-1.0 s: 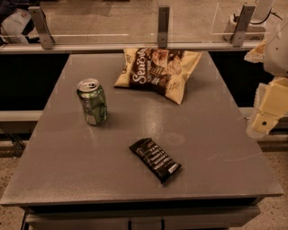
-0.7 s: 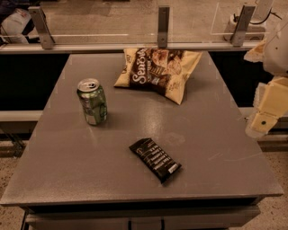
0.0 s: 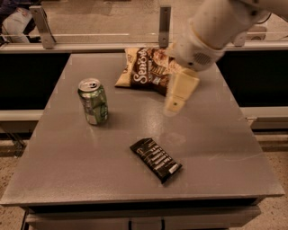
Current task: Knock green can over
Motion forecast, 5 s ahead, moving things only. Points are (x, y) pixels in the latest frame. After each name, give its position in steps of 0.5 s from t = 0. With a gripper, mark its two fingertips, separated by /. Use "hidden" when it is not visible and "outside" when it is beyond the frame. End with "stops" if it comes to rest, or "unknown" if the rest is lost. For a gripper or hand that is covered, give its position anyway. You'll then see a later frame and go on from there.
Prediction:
green soda can: (93, 102) (93, 102) (93, 102) (93, 102) (93, 102) (93, 102) (93, 102) (92, 100) (91, 97) (83, 89) (81, 70)
robot gripper: (169, 114)/(166, 53) (120, 107)/(123, 53) (109, 107)/(116, 54) (106, 110)/(114, 56) (103, 117)/(112, 63) (98, 123)/(107, 70) (90, 129)/(99, 77) (86, 121)/(95, 83) (82, 112)/(91, 88) (78, 107)/(85, 85) (82, 91)/(87, 72)

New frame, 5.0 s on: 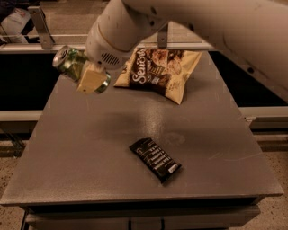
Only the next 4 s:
green soda can: (81, 70) (102, 55) (108, 63) (103, 73) (89, 91) (83, 110) (81, 118) (81, 121) (81, 124)
robot gripper: (82, 91)/(87, 72) (101, 74)/(106, 57) (106, 79)/(112, 62) (102, 88)/(106, 72) (92, 107)/(93, 88) (92, 125)/(89, 105) (91, 134)/(87, 109) (90, 138)/(86, 107) (90, 142)/(85, 106)

